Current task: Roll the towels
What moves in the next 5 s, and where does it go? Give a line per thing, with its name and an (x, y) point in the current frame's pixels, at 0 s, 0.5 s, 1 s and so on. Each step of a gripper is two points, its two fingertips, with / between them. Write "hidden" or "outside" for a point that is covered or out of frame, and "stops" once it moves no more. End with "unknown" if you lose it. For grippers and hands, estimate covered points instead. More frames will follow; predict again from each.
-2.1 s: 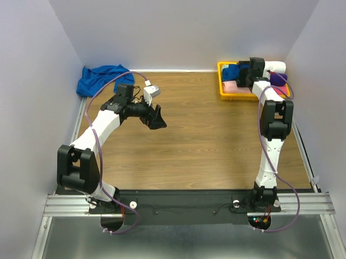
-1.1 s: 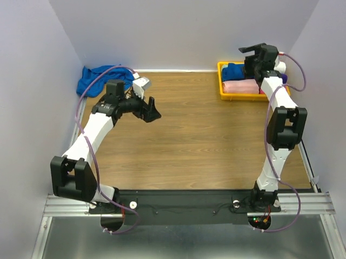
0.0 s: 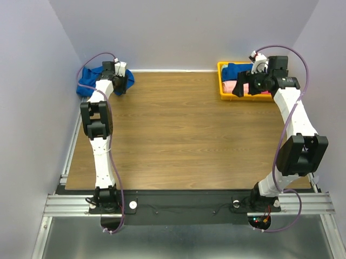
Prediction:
blue towel with white tag: (103, 79) (97, 82) (147, 126) (159, 137) (159, 137) (159, 137) (160, 137) (167, 136) (170, 134) (173, 133) (173, 133)
robot's left gripper: (118, 90)/(126, 91) (129, 101)/(129, 101) (197, 149)/(200, 155) (165, 96)/(171, 103) (129, 101)/(138, 105) (120, 116)/(130, 120) (113, 127)/(122, 131) (112, 148)/(112, 148) (107, 90)/(113, 92) (120, 97)/(125, 98) (124, 98)/(130, 99)
robot's right gripper: (233, 91)/(248, 88) (233, 89)/(248, 86) (233, 98)/(248, 96) (214, 123)/(220, 120) (190, 138)/(198, 135) (183, 140)/(189, 138) (187, 137)/(187, 137) (212, 118)/(212, 118) (225, 112)/(225, 112) stops

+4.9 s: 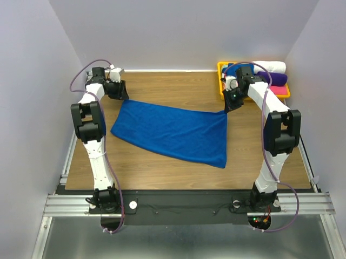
blue towel with white tag: (173, 133) (173, 133) (173, 133) (173, 127) (177, 83) (181, 120) (179, 134) (177, 132) (176, 135) (177, 140) (177, 142)
robot's left gripper: (123, 97)/(129, 98) (125, 99)/(130, 100) (127, 100)/(131, 101) (126, 97)/(126, 97) (113, 70)/(113, 70) (112, 101)/(112, 101) (120, 109)/(120, 109) (122, 105)/(122, 105) (119, 117)/(119, 117) (121, 143)/(121, 144) (118, 138)/(123, 147)
robot's right gripper: (225, 112)/(225, 112) (225, 112)/(225, 112) (225, 112)/(225, 112) (228, 101)/(228, 101) (244, 70)/(244, 70) (256, 87)/(256, 87) (234, 104)/(234, 104) (230, 104)/(230, 104) (234, 110)/(234, 110) (234, 132)/(234, 132) (233, 137)/(239, 130)

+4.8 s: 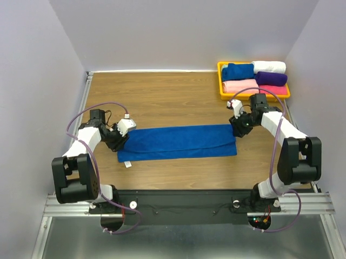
robot's left gripper: (119, 142)/(123, 148) (118, 140)/(121, 147) (120, 139)/(122, 146) (118, 140)/(120, 146) (119, 145)/(119, 152) (119, 150)/(119, 153) (119, 149)/(119, 149) (118, 150)/(118, 150) (118, 153)/(118, 153) (120, 158)/(120, 158) (119, 149)/(119, 149)
robot's right gripper: (233, 135)/(237, 131) (237, 141)/(242, 131) (234, 145)/(236, 138) (232, 143)/(232, 143) (231, 140)/(231, 140) (231, 141)/(231, 141) (232, 138)/(232, 138) (236, 138)/(236, 138) (237, 140)/(237, 140) (236, 151)/(236, 151) (236, 144)/(236, 144)

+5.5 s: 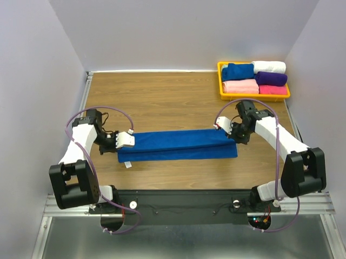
blue towel with white tag: (178, 145) (178, 145) (178, 146) (177, 144) (173, 138) (168, 131) (167, 129) (168, 130) stops
robot's left gripper: (115, 151)/(115, 151) (119, 156)/(119, 156) (120, 157)/(120, 162) (122, 136)/(124, 140) (130, 144)/(132, 145) (138, 97)/(141, 99) (141, 97)/(146, 98) (158, 116)/(161, 117) (161, 112)/(166, 116) (168, 161)/(165, 168) (172, 177)/(170, 180)
robot's right gripper: (237, 142)/(237, 142) (236, 148)/(236, 148) (236, 156)/(237, 149) (227, 135)/(229, 133) (228, 146)/(230, 144) (204, 160)/(206, 156) (194, 156)/(196, 153) (195, 159)/(197, 158) (190, 167)/(193, 164) (202, 153)/(210, 153) (203, 156)/(211, 156)

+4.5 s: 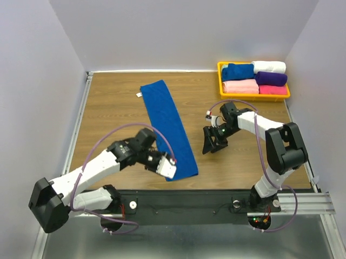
robot's left gripper: (168, 162)/(165, 169) (172, 177)/(170, 180) (172, 175)/(169, 178) (172, 175)/(170, 176) (172, 176)/(170, 177) (170, 177)/(170, 177) (169, 176)/(169, 176) (167, 178)/(167, 178) (167, 175)/(167, 175) (165, 177)/(165, 177) (163, 181)/(162, 182)

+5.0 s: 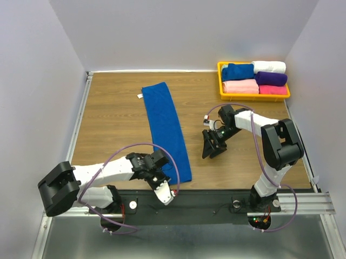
robot's left gripper: (163, 181)/(162, 182) (169, 169)/(163, 179) (179, 170)/(180, 174) (181, 177)/(181, 181) (178, 181)/(177, 185) (177, 181)/(177, 184) (177, 183)/(177, 183) (185, 190)/(185, 190) (179, 151)/(179, 151) (173, 145)/(173, 145) (173, 143)/(173, 143)
robot's right gripper: (202, 158)/(209, 158) (202, 156)/(208, 157) (208, 147)/(214, 148) (210, 148)/(217, 149) (210, 149)/(217, 151) (210, 149)/(217, 151) (211, 149)/(217, 150) (211, 148)/(217, 149) stops

